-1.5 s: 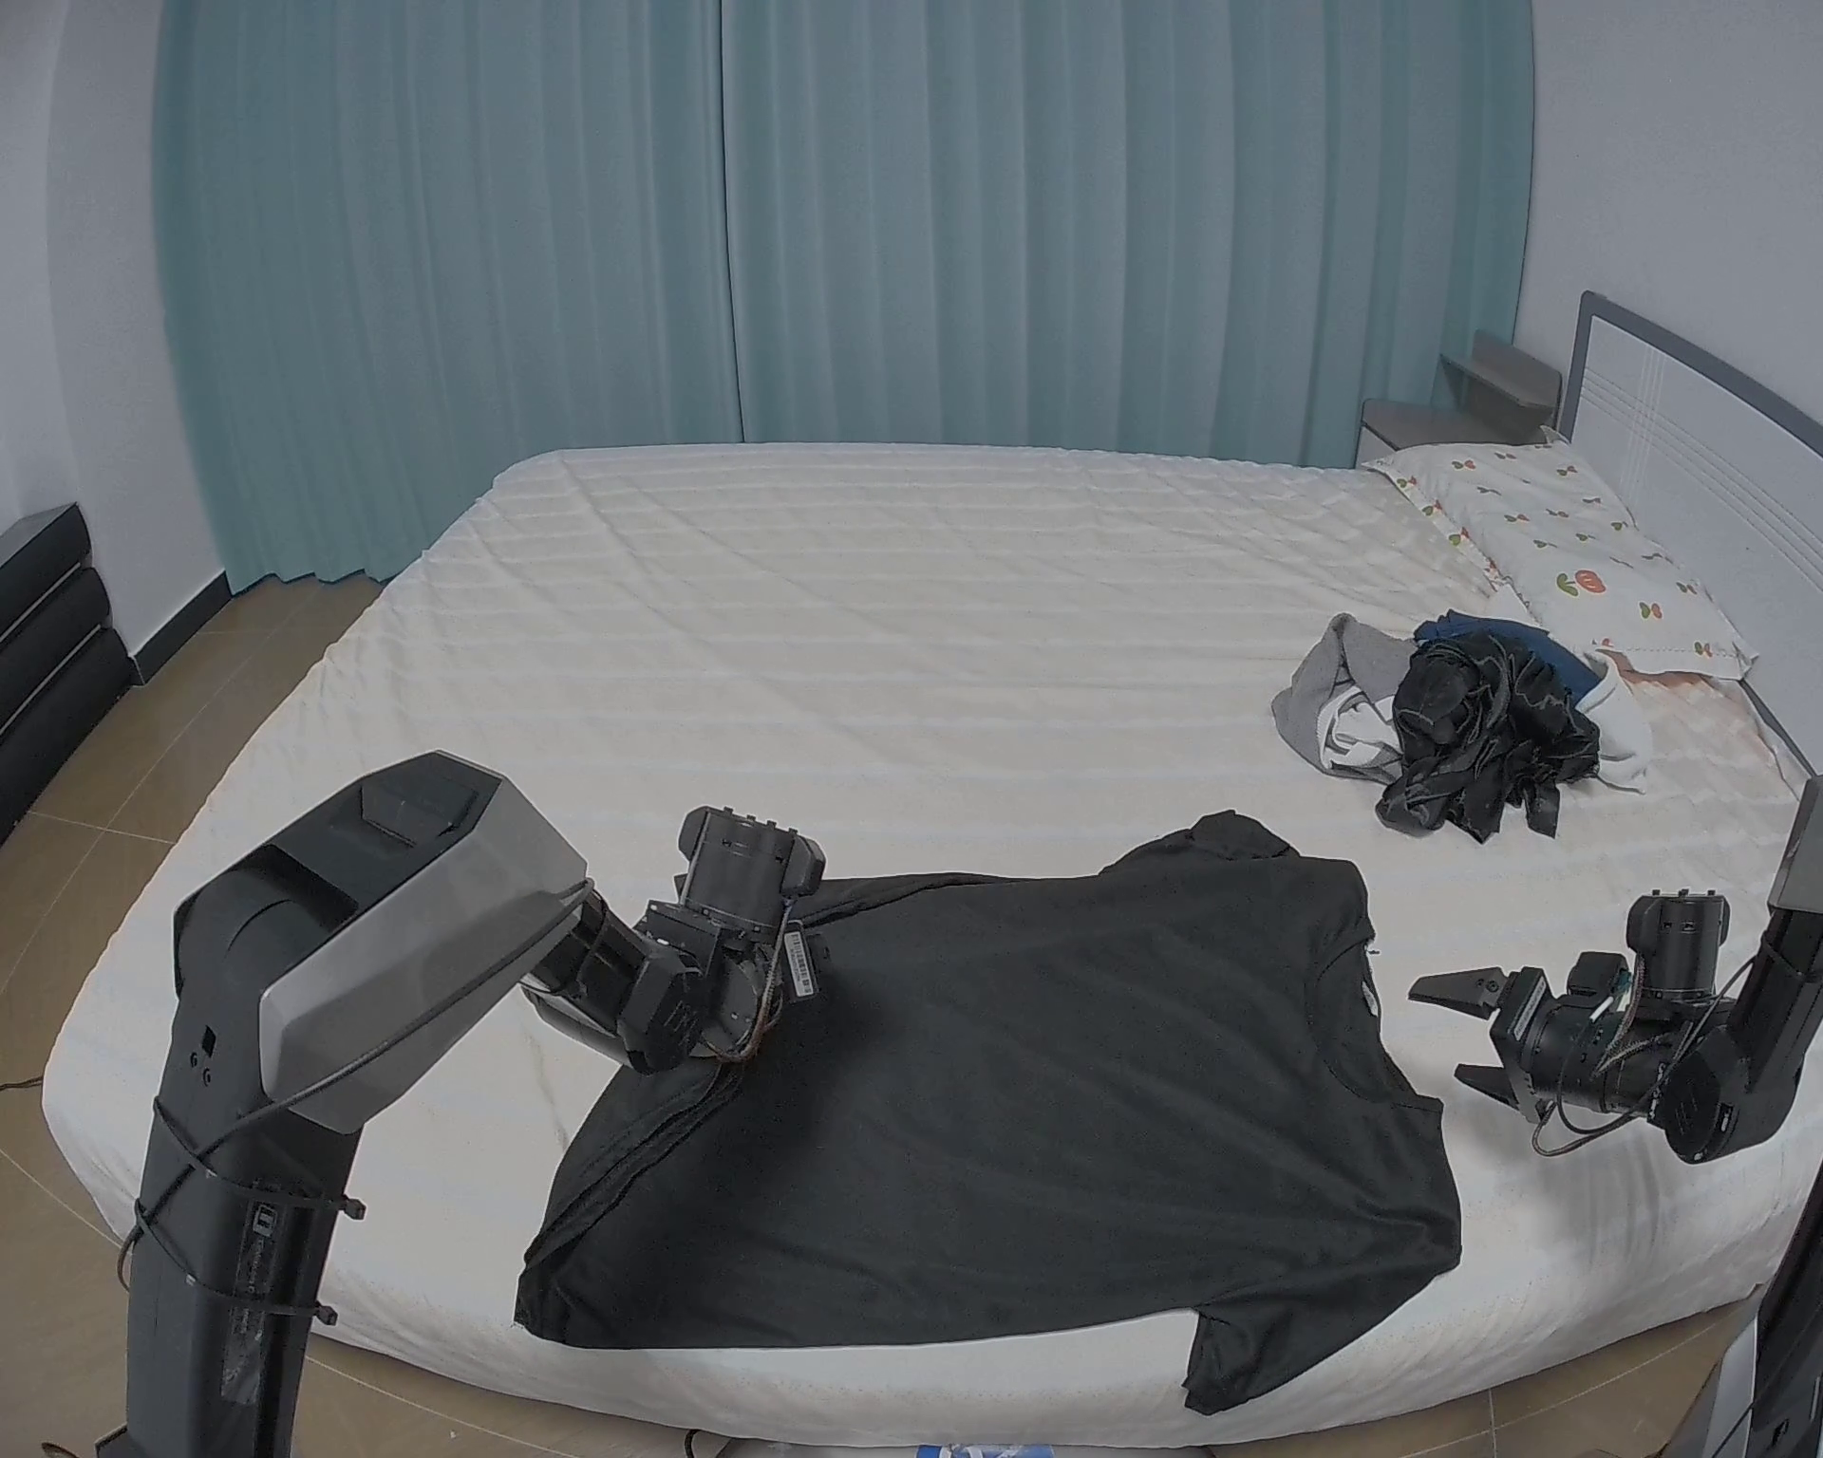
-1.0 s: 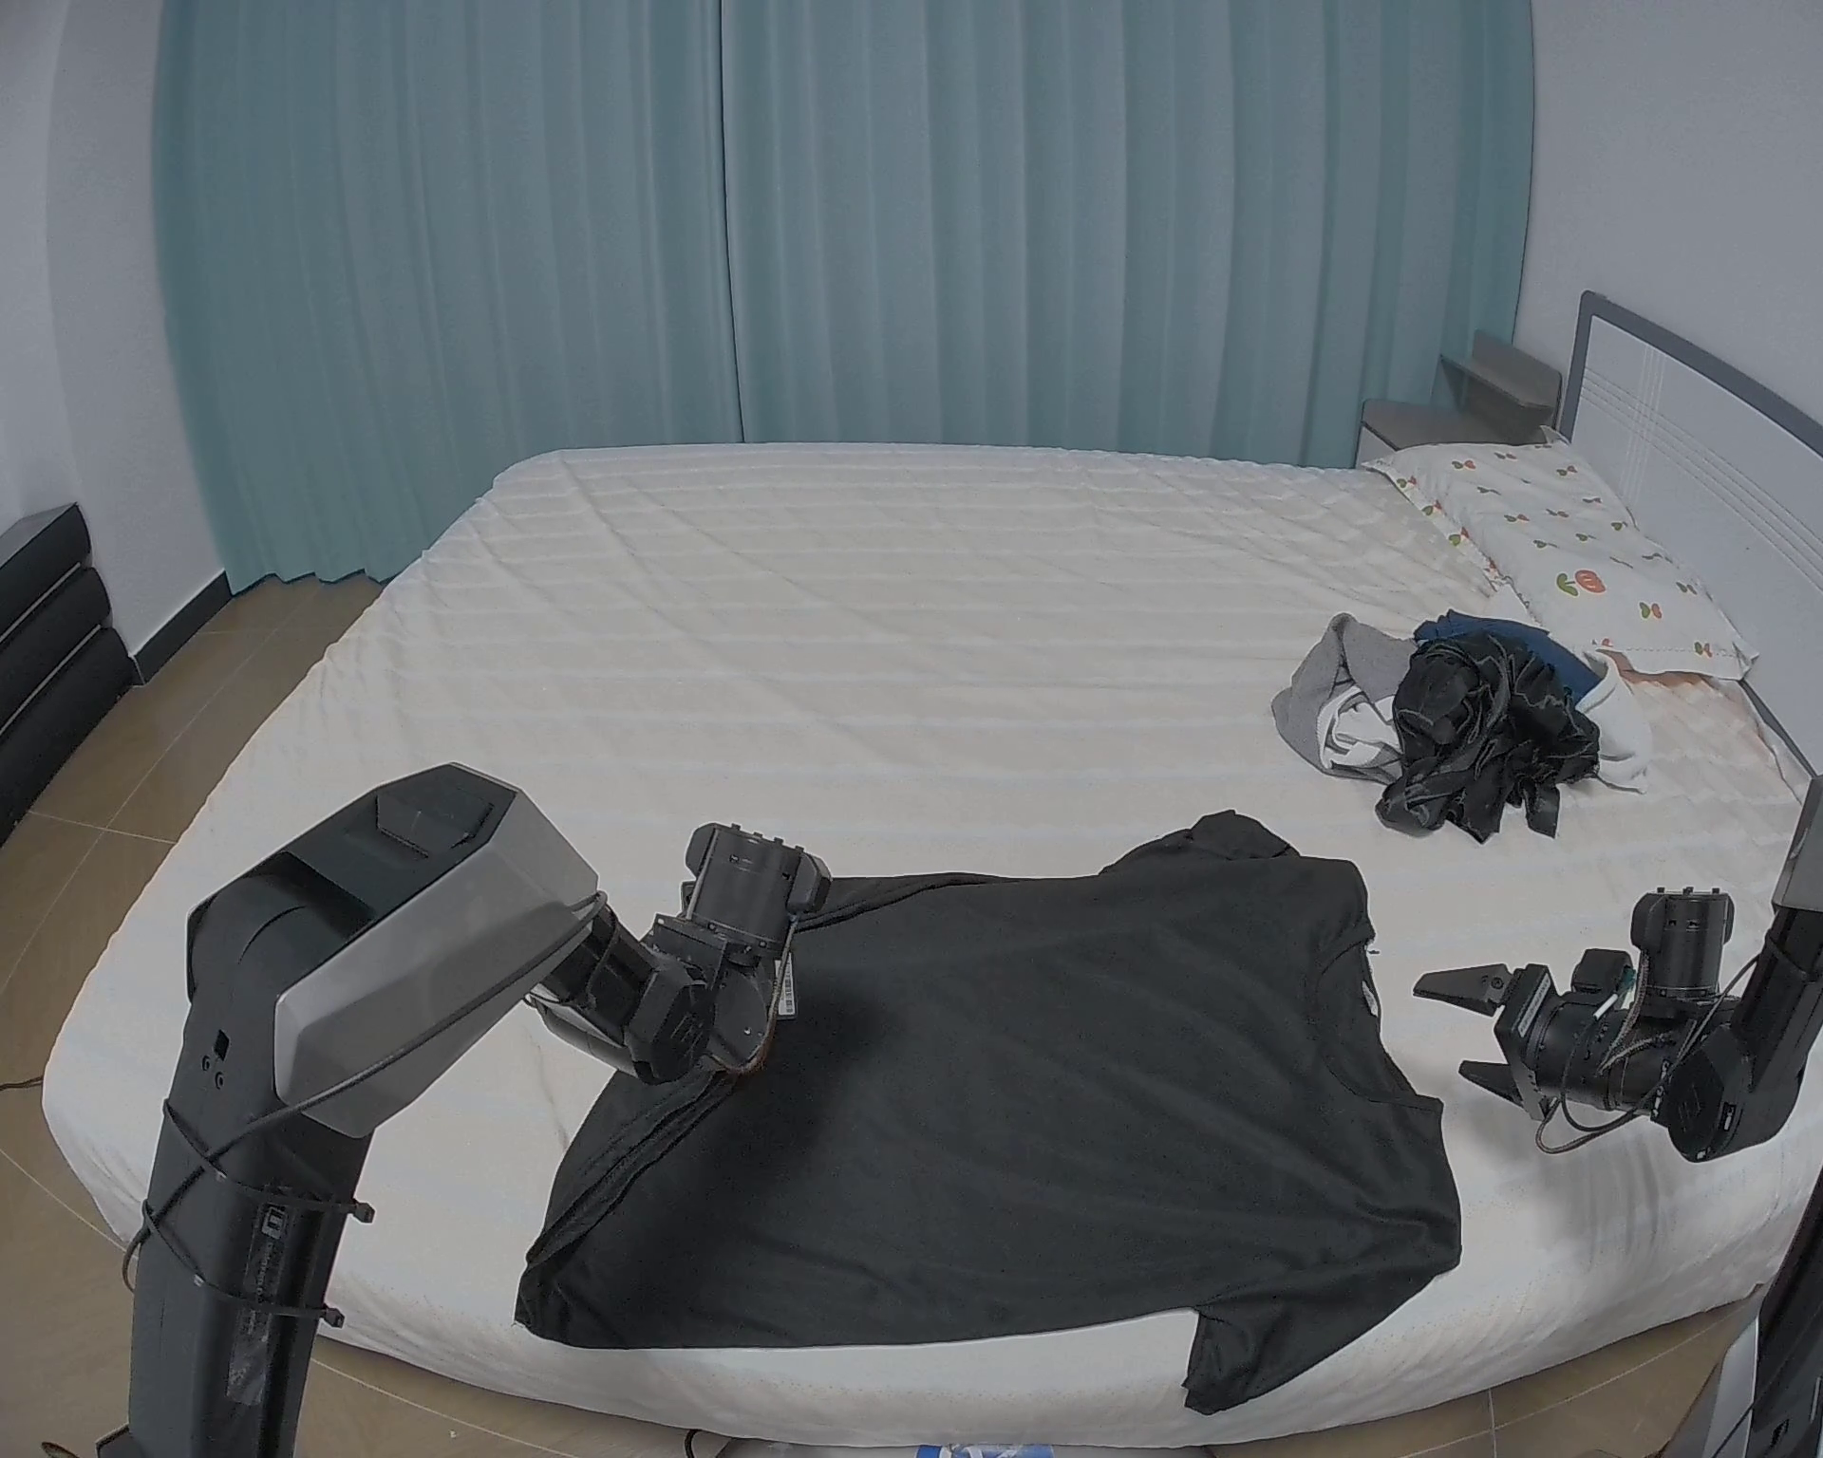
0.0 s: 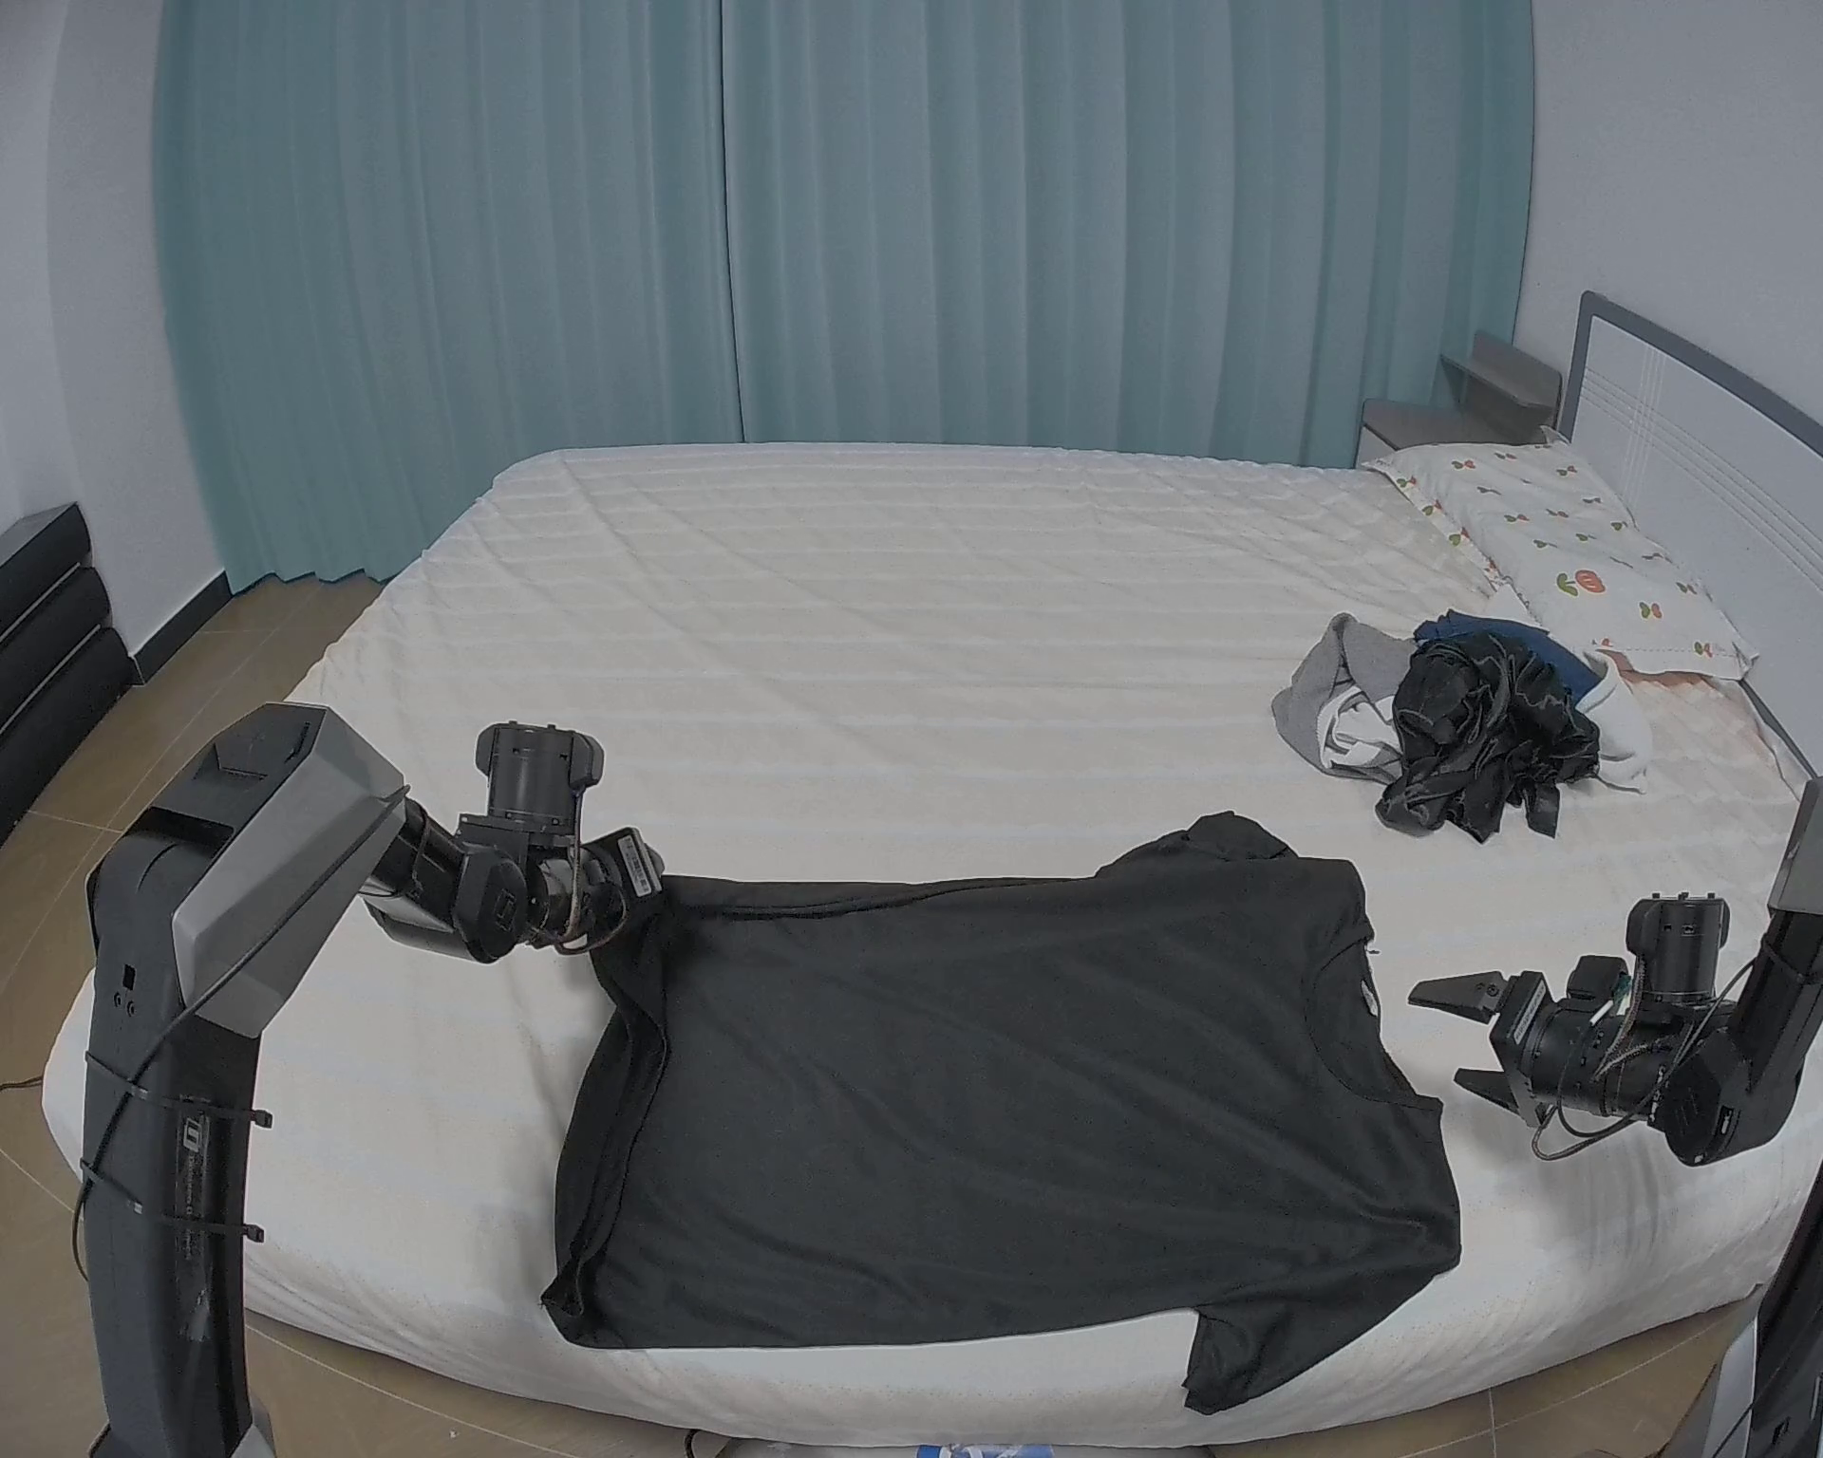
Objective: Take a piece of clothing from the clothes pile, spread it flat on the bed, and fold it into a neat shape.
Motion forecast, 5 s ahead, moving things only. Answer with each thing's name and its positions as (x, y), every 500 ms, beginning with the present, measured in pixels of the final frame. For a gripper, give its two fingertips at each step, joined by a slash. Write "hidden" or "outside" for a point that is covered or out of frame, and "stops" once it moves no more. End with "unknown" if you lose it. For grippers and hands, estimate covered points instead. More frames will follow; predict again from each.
robot's left gripper: (575, 891)/(664, 852) (561, 915)/(652, 858) (572, 930)/(650, 883) (591, 862)/(596, 858) (568, 848)/(573, 843) (560, 950)/(630, 869) (594, 931)/(635, 890) (592, 854)/(596, 850) (584, 848)/(587, 842) (528, 894)/(586, 807) (513, 982)/(575, 888)

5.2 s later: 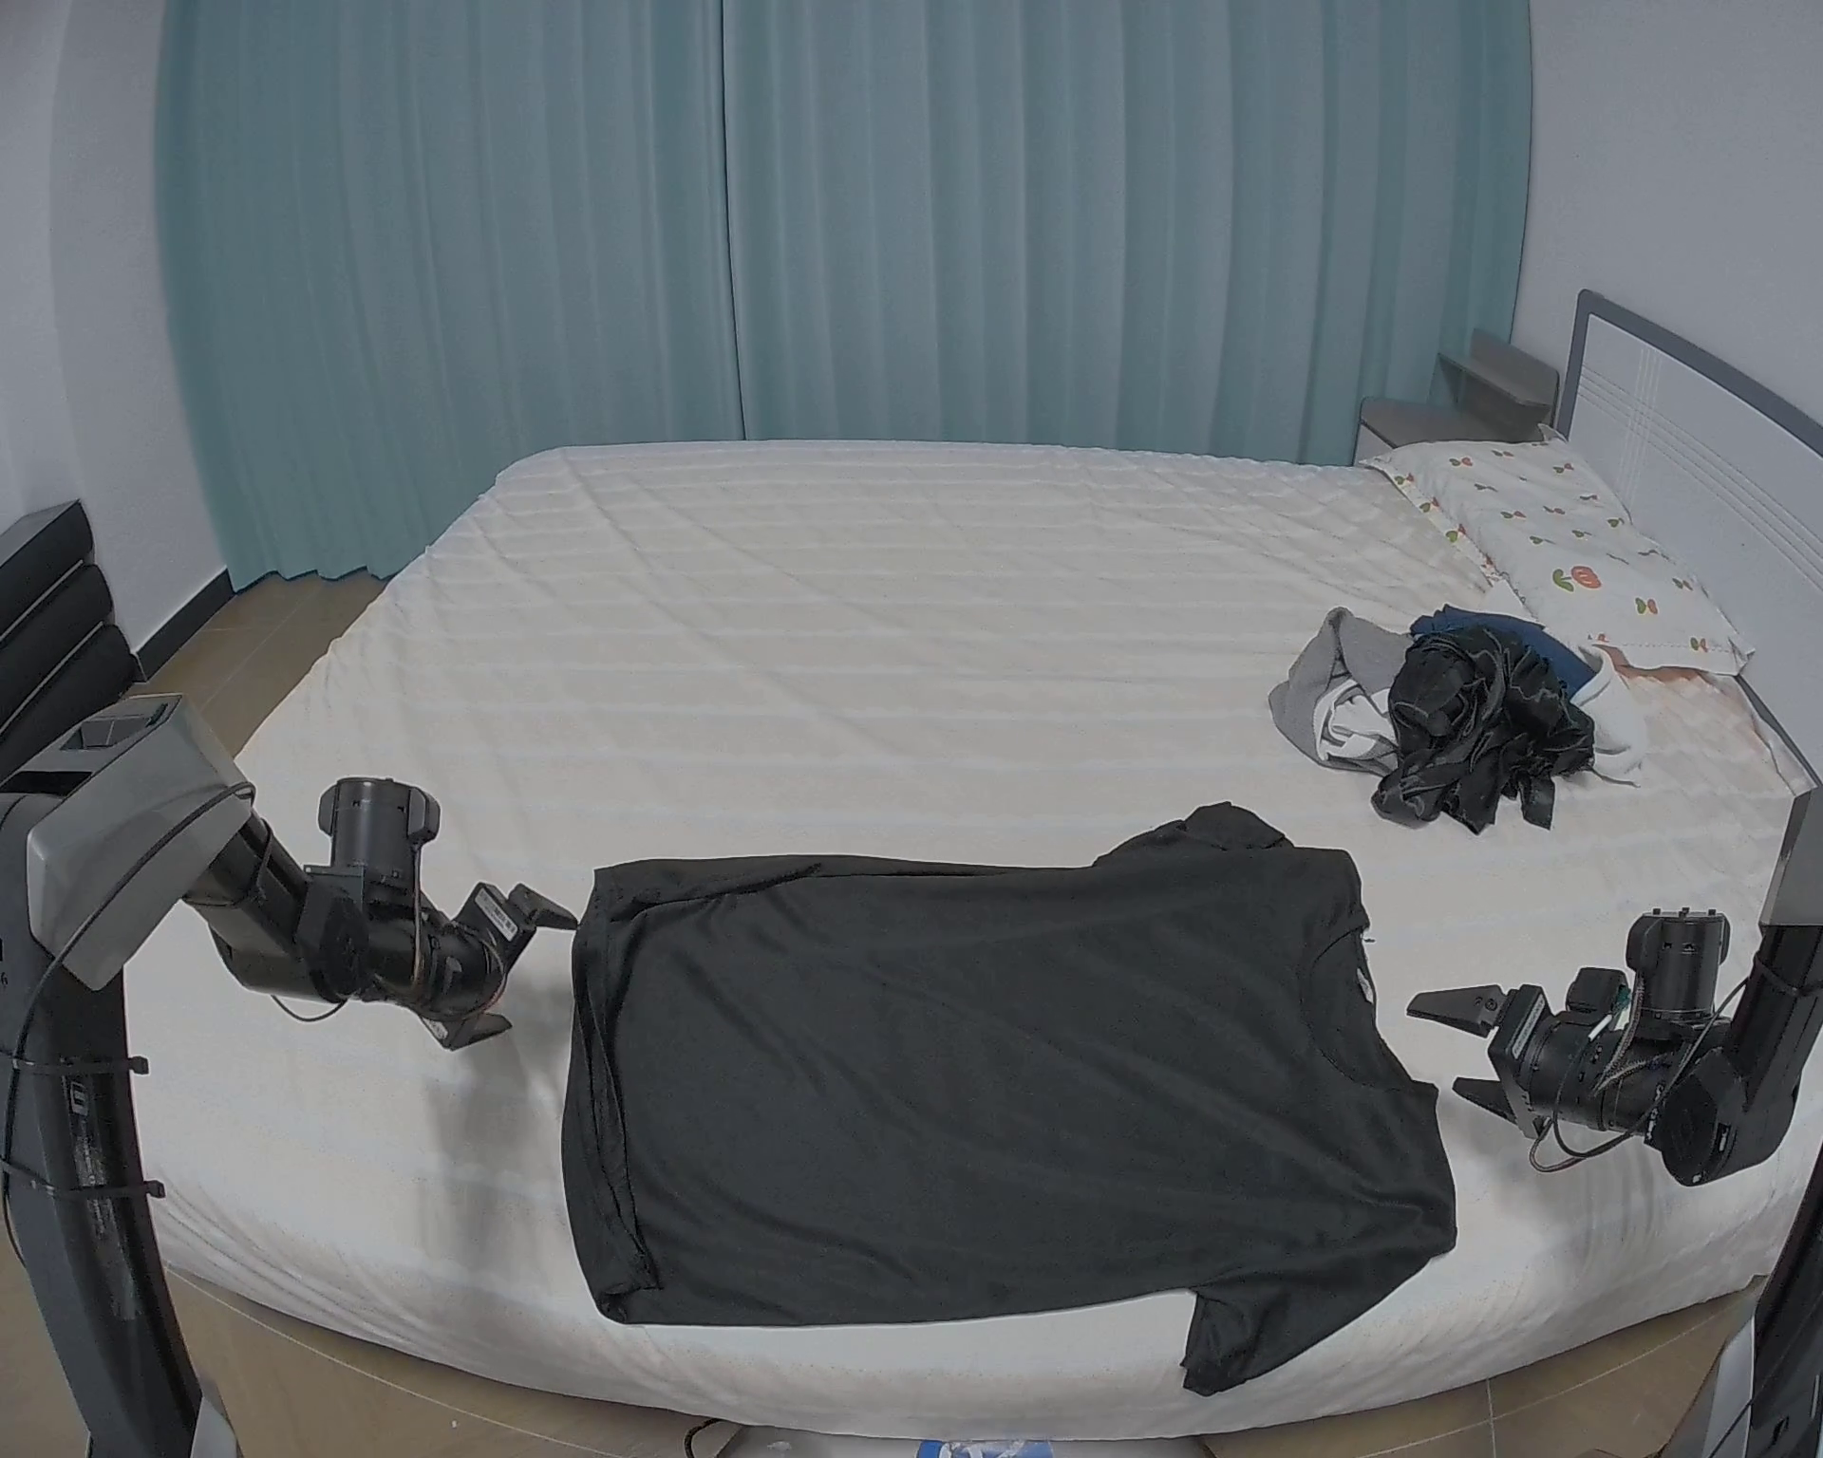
robot's left gripper: (514, 1030)/(582, 937) (540, 1147)/(657, 1101) (512, 1194)/(643, 1182) (403, 1199)/(533, 1209) (336, 1200)/(465, 1214) (361, 1213)/(489, 1217) (352, 1156)/(469, 1141) (368, 1145)/(479, 1114) (392, 1112)/(493, 1056) (461, 991)/(546, 908) (555, 945)/(624, 848)
robot's right gripper: (1419, 997)/(1463, 1074) (1417, 999)/(1461, 1075) (1417, 998)/(1461, 1075) (1418, 997)/(1461, 1073) (1419, 995)/(1462, 1071) (1402, 1010)/(1450, 1084) (1344, 1105)/(1419, 1153) (1376, 1152)/(1384, 1156) (1435, 1189)/(1440, 1190) (1417, 1188)/(1475, 1195) (1421, 1119)/(1502, 1143)

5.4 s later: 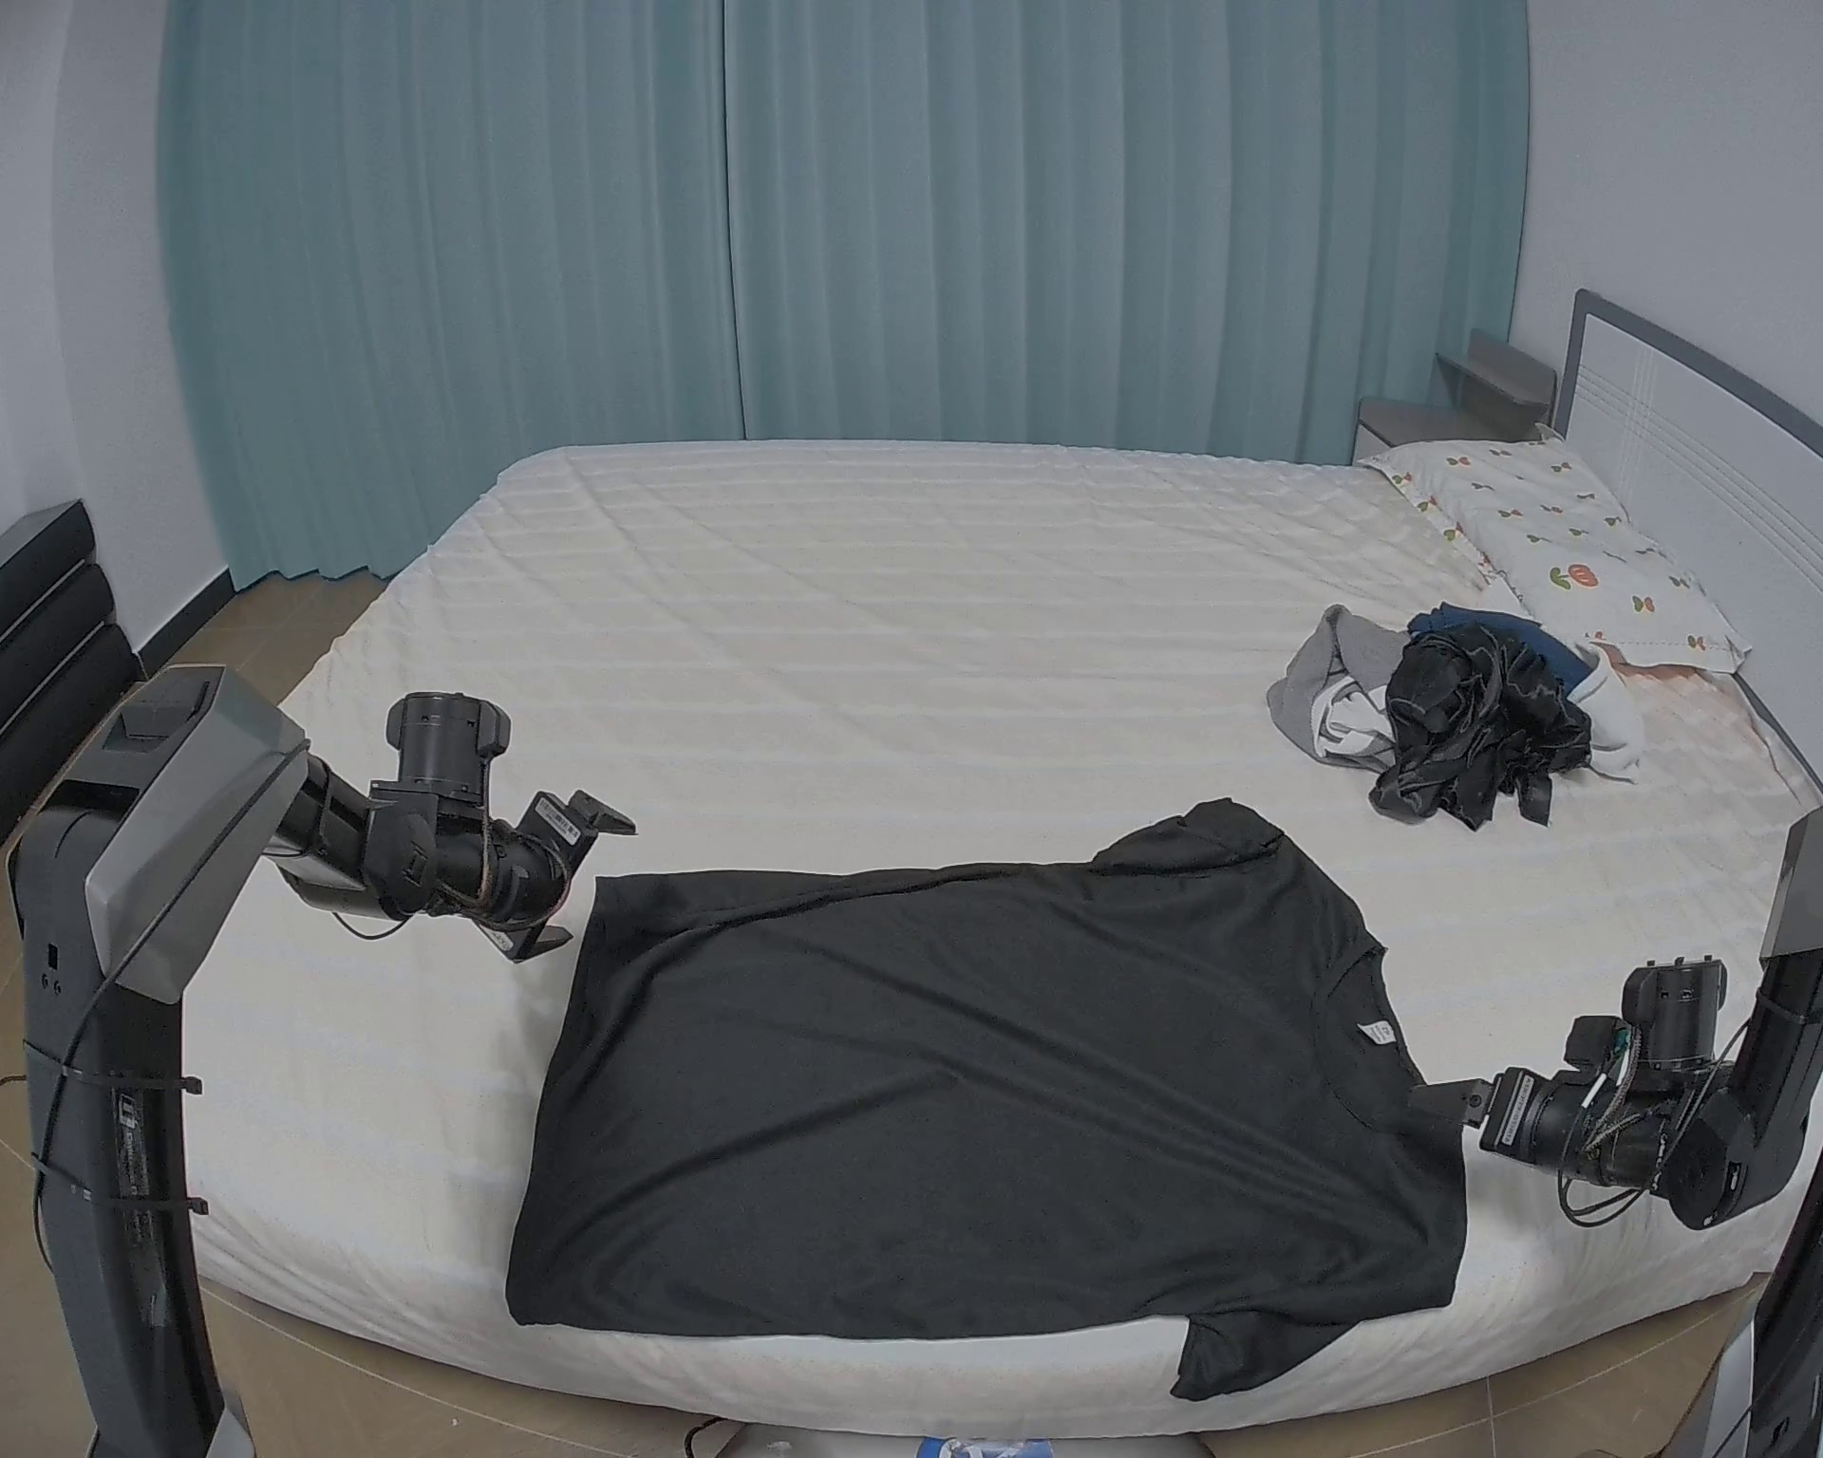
robot's left gripper: (577, 931)/(640, 831) (583, 941)/(651, 851) (598, 932)/(647, 872) (602, 868)/(605, 863) (591, 861)/(598, 852) (547, 884)/(593, 785) (581, 891)/(635, 791) (603, 894)/(663, 798) (594, 924)/(658, 830) (618, 883)/(637, 855) (596, 849)/(600, 844)

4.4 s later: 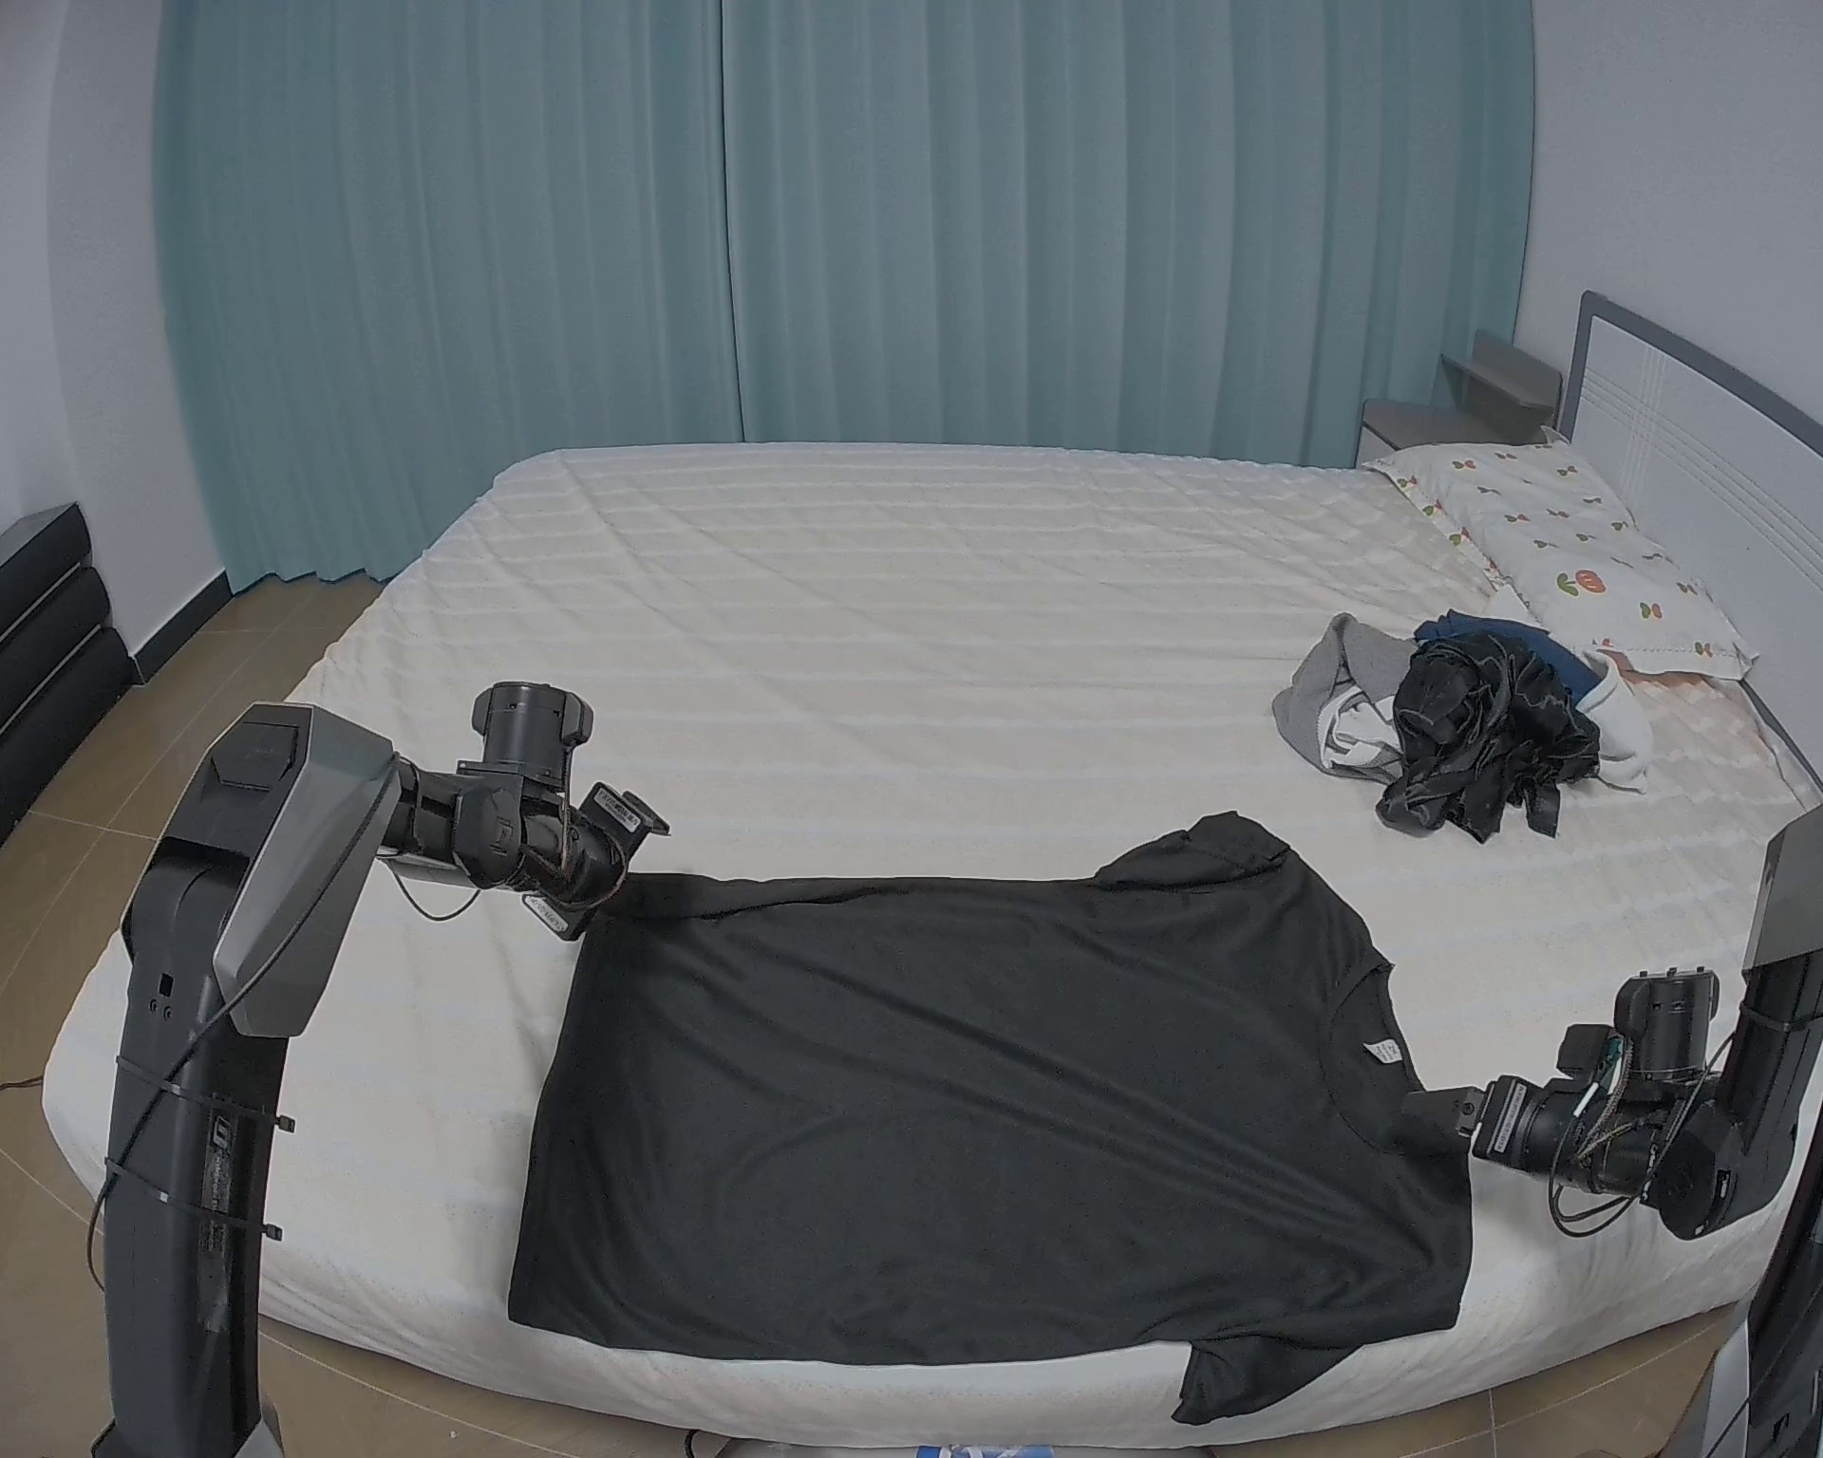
black t-shirt: (1000, 1113) (997, 1111) (995, 1108) (994, 1108) (994, 1101) (992, 1049) (991, 1031) (990, 1030) (988, 1033) (988, 1029) (994, 1010)
robot's left gripper: (611, 902)/(655, 838) (596, 850)/(599, 845) (566, 887)/(616, 796) (531, 925)/(581, 824) (504, 1033)/(561, 932) (489, 1142)/(577, 1075) (519, 1185)/(614, 1131) (537, 1182)/(546, 1179) (510, 1199)/(516, 1198) (501, 1149)/(507, 1146) (507, 1078)/(512, 1074)
robot's right gripper: (1414, 1094)/(1491, 1126) (1411, 1097)/(1488, 1129) (1408, 1100)/(1485, 1131) (1410, 1102)/(1487, 1133) (1410, 1105)/(1488, 1133) (1399, 1124)/(1479, 1149) (1396, 1128)/(1475, 1152) (1392, 1132)/(1471, 1156) (1366, 1163)/(1449, 1181) (1336, 1174)/(1421, 1186) (1375, 1095)/(1379, 1097)

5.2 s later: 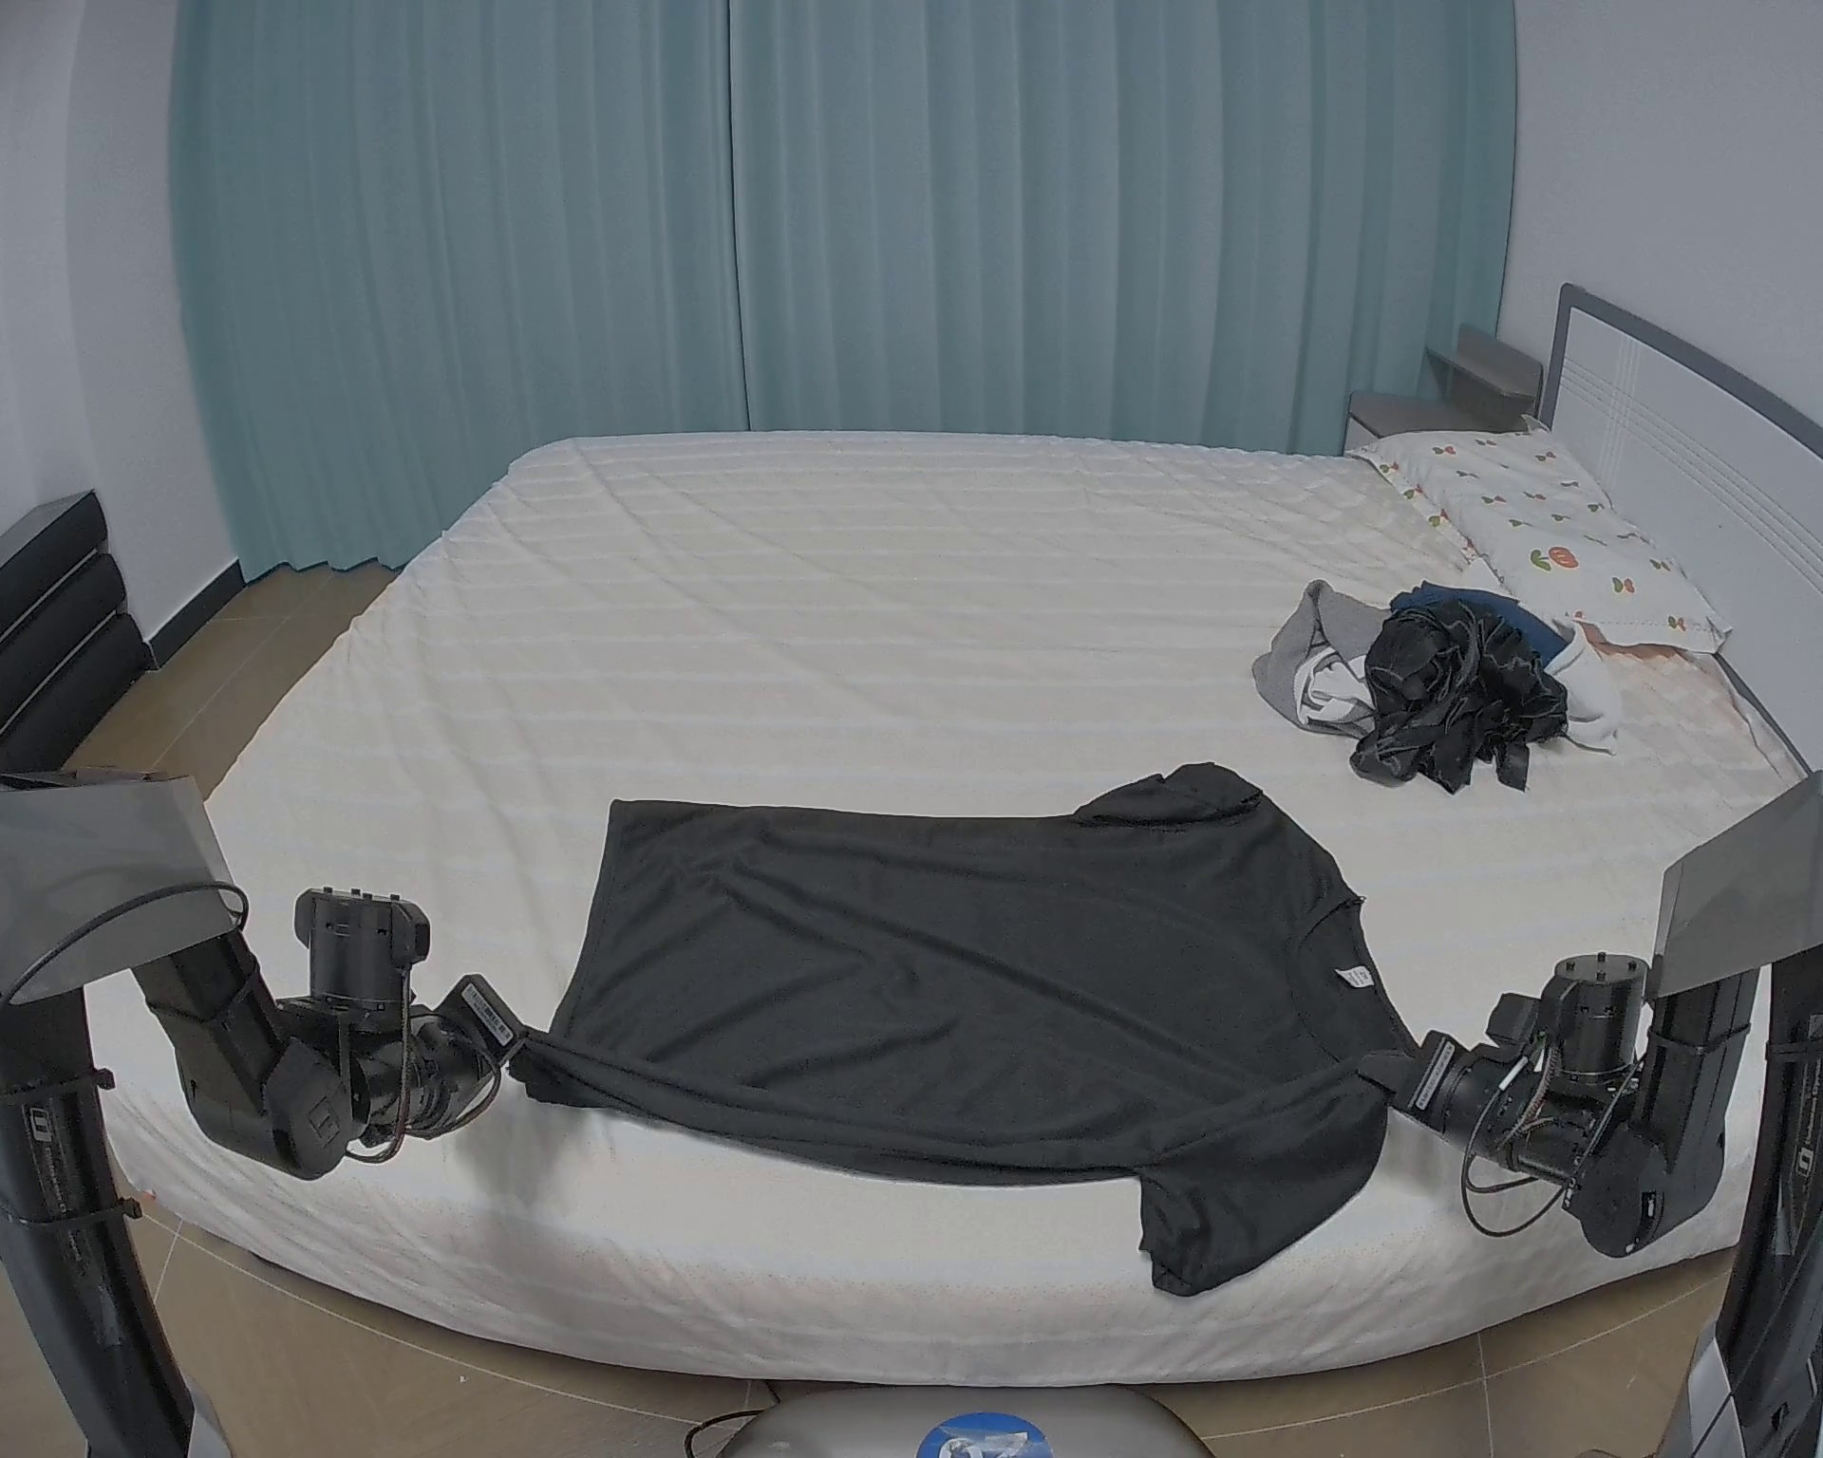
black t-shirt: (997, 999) (997, 997) (997, 995) (997, 994) (999, 997) (1005, 1011) (1004, 1029) stops
robot's left gripper: (509, 1035)/(513, 1030) (514, 1039)/(518, 1034) (513, 1045)/(517, 1041) (513, 1046)/(517, 1041) (511, 1055)/(515, 1050) (491, 1088)/(497, 1084) (473, 1159)/(479, 1157) (448, 1187)/(509, 1172) (413, 1172)/(522, 1140) (415, 1171)/(522, 1138) (452, 1187)/(554, 1145)
robot's right gripper: (1367, 1048)/(1370, 1051) (1332, 1008)/(1392, 1052) (1345, 1099)/(1416, 1128) (1285, 1160)/(1364, 1177) (1351, 1167)/(1355, 1168) (1392, 1195)/(1397, 1195) (1399, 1239)/(1403, 1238) (1356, 1256)/(1435, 1240) (1344, 1178)/(1427, 1188) (1397, 1168)/(1401, 1169) (1432, 1165)/(1436, 1166)

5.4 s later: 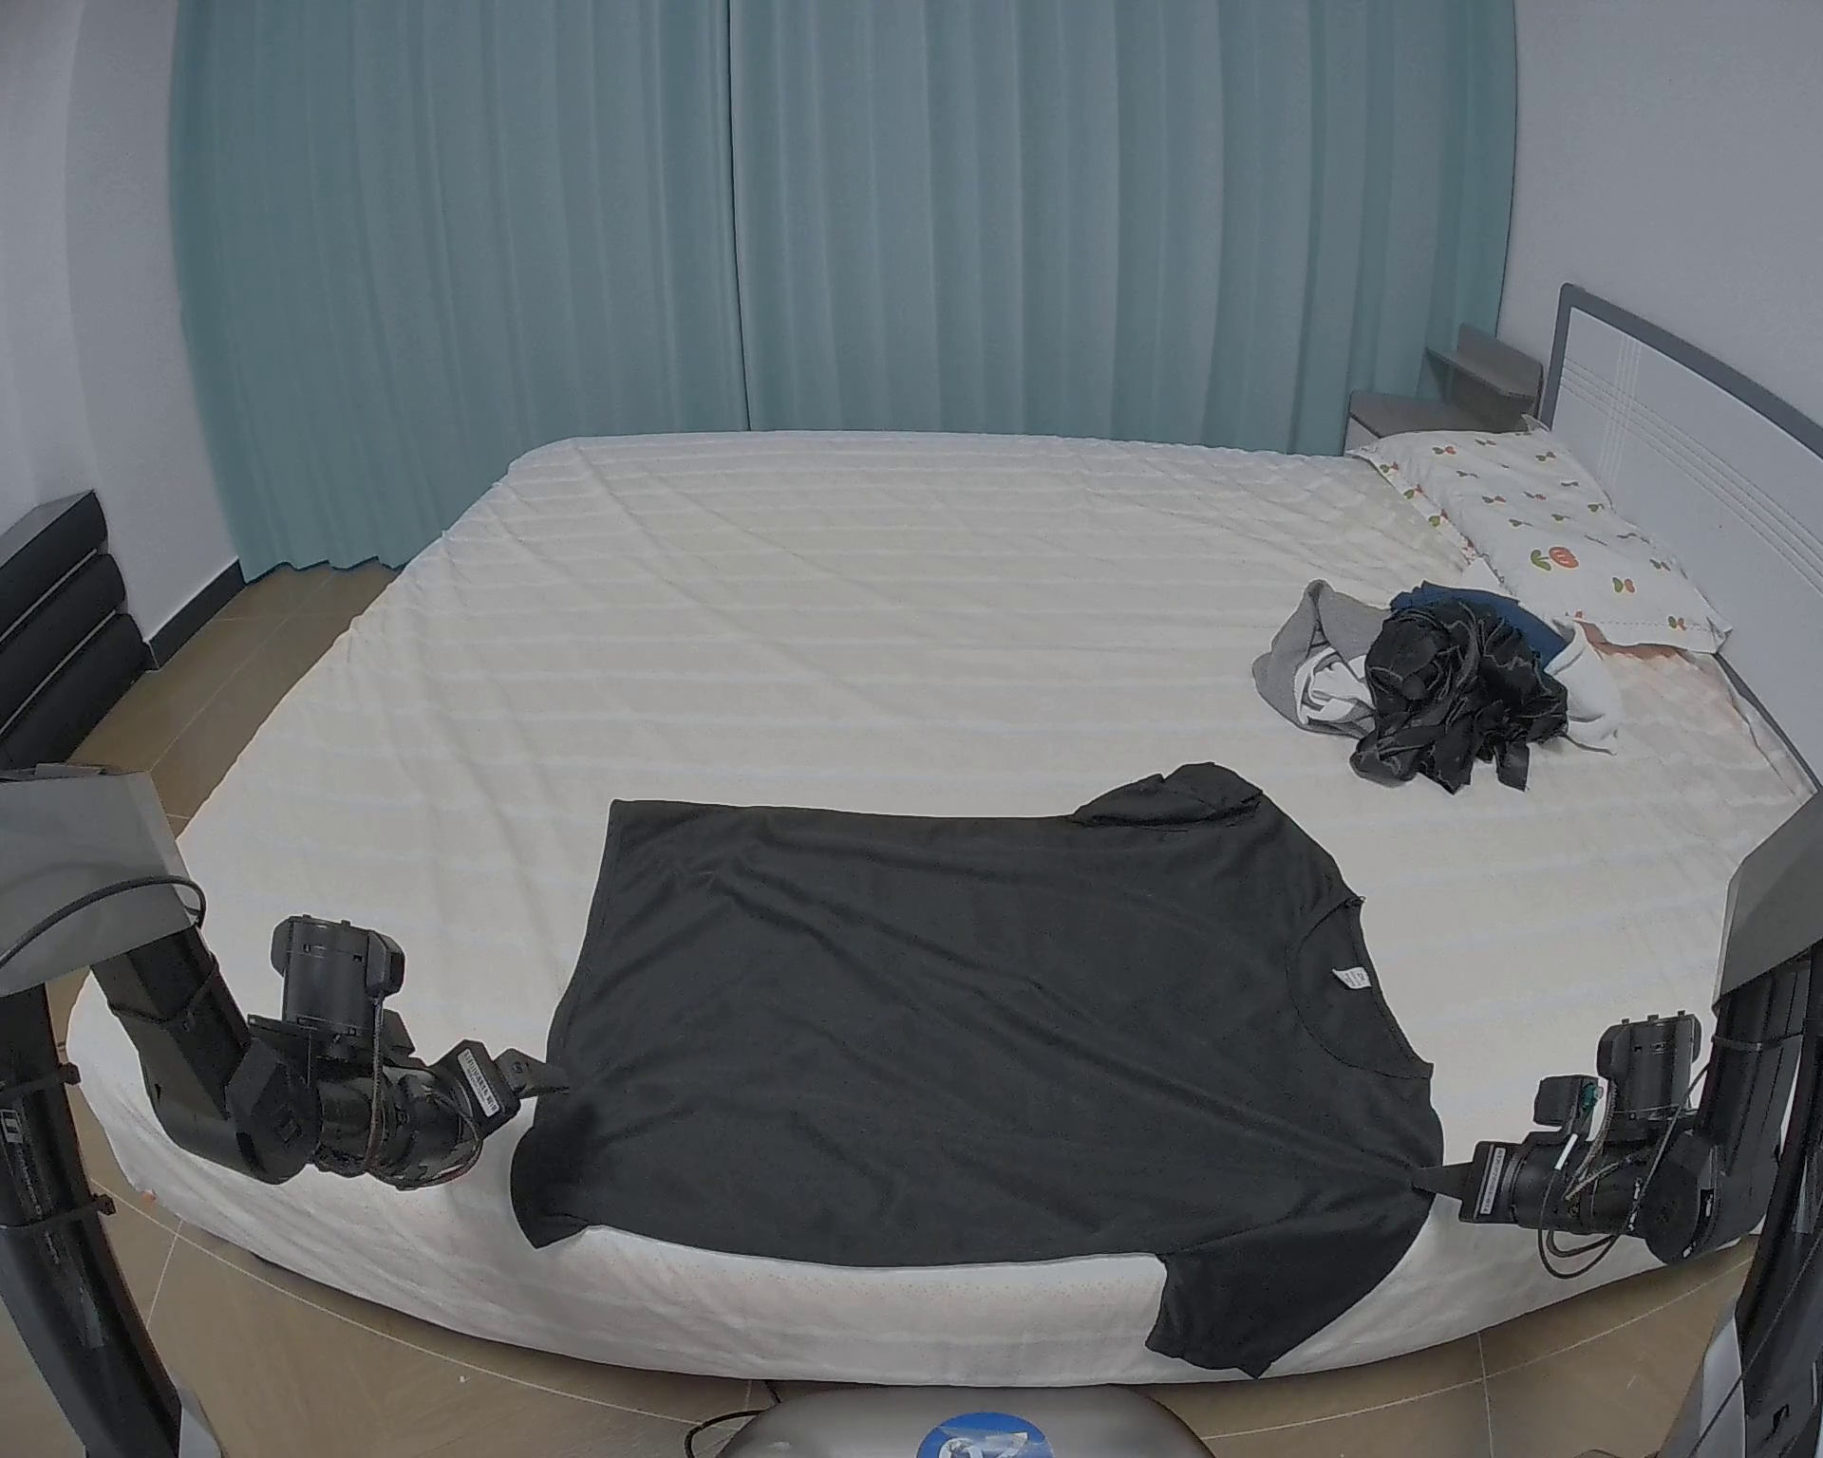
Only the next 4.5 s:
black t-shirt: (997, 1042) (997, 1042) (1012, 1041) (1031, 1039) (1039, 1063) (1037, 1123) stops
robot's left gripper: (474, 1145)/(564, 1079) (472, 1133)/(560, 1064) (468, 1119)/(550, 1043) (470, 1110)/(548, 1029) (480, 1103)/(551, 1014) (484, 1094)/(552, 1003) (490, 1099)/(555, 1005) stops
robot's right gripper: (1417, 1165)/(1460, 1169) (1417, 1043)/(1483, 1087) (1422, 1015)/(1486, 1063) (1423, 1011)/(1485, 1059) (1384, 946)/(1444, 1010) (1312, 860)/(1379, 933) (1263, 800)/(1331, 872) (1241, 791)/(1306, 862) (1266, 777)/(1270, 781) (1252, 733)/(1268, 751)

